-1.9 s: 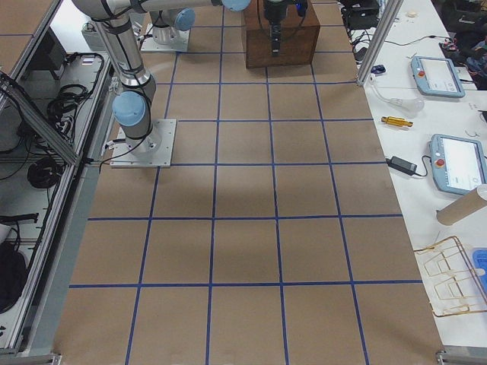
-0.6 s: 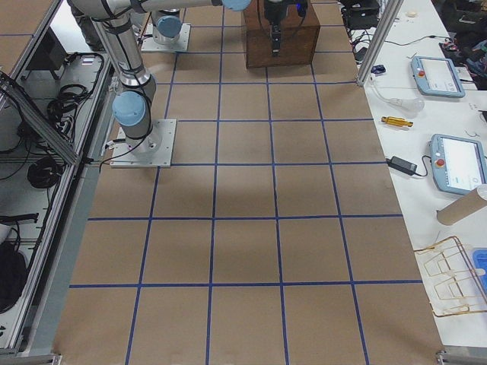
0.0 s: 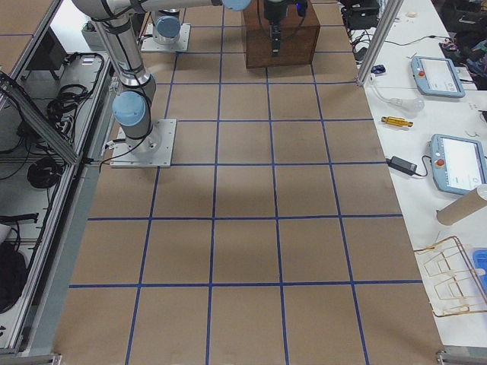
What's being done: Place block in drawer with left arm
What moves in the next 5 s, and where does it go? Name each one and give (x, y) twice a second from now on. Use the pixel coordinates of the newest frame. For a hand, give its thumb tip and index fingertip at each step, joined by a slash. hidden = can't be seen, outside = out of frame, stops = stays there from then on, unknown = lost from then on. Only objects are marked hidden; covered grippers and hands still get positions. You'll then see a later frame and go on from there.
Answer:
human hand: outside outside outside (60, 91)/(55, 94) (29, 173)/(23, 179) (11, 221)/(5, 227) outside outside outside outside outside

